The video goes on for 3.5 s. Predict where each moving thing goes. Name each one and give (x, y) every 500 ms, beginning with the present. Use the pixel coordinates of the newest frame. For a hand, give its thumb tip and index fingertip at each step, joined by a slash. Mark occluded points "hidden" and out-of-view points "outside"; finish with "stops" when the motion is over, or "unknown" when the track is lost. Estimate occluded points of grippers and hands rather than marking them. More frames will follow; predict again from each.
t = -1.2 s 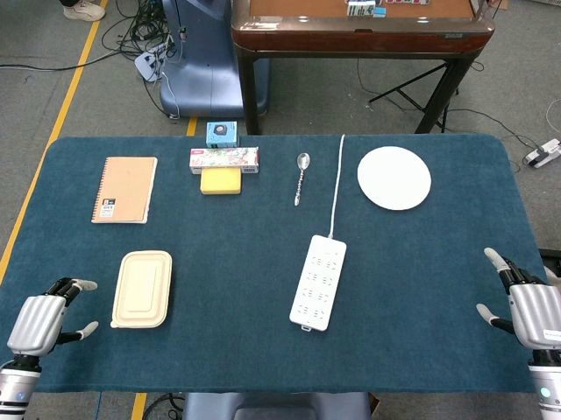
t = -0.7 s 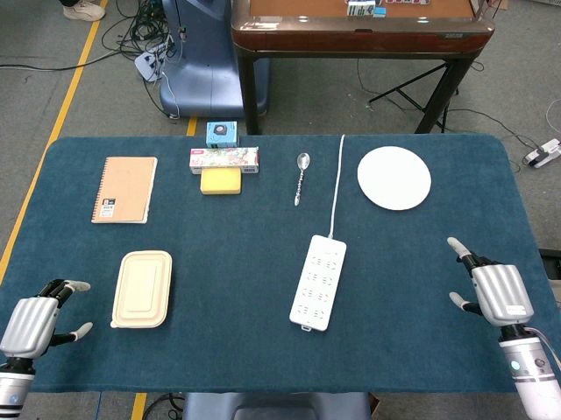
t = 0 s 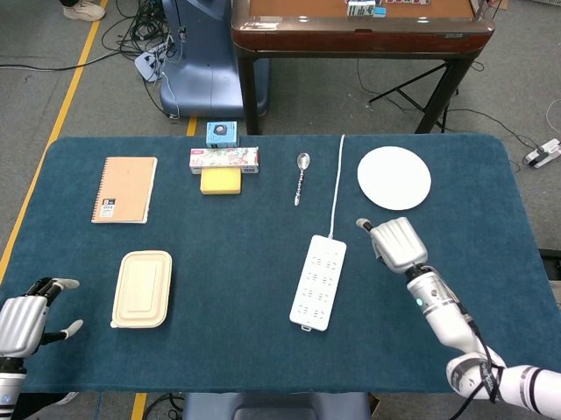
right robot hand: (379, 255)/(359, 222) (352, 258)/(334, 233) (346, 263)/(329, 241) (343, 265)/(327, 245) (342, 266)/(327, 247) (342, 266)/(327, 247) (341, 265)/(325, 247) (356, 264)/(340, 239)

